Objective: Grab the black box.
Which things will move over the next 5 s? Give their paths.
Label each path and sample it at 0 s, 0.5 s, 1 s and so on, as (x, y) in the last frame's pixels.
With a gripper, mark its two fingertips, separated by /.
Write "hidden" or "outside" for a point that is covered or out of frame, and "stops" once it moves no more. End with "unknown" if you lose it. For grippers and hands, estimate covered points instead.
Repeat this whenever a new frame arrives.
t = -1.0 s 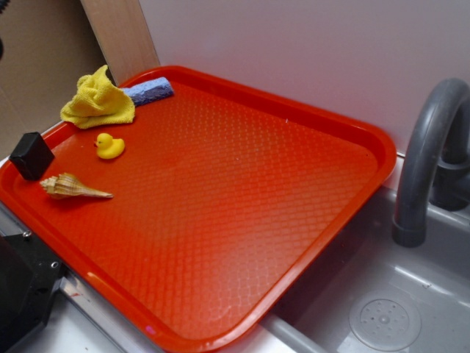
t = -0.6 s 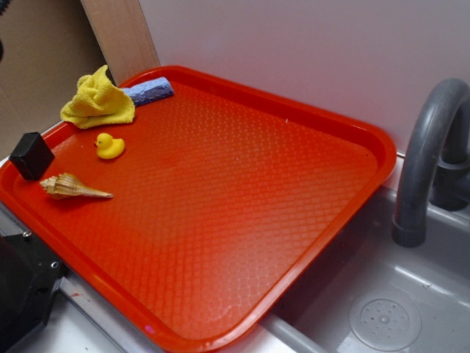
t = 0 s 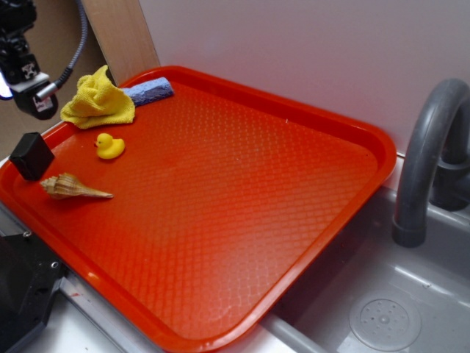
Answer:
black box: (32, 156) (32, 156) (32, 156) (32, 156) (30, 156) (28, 158) (22, 165) (22, 166) (21, 170) (29, 161) (41, 129)
robot's right gripper: (4, 93)/(38, 107) outside/(28, 126) (5, 116)/(34, 133) (8, 119)/(48, 125) (15, 133)/(62, 132) (5, 142)/(50, 144) outside/(41, 152) outside/(41, 155) outside/(46, 170) (8, 168)/(49, 174) (11, 144)/(50, 150)

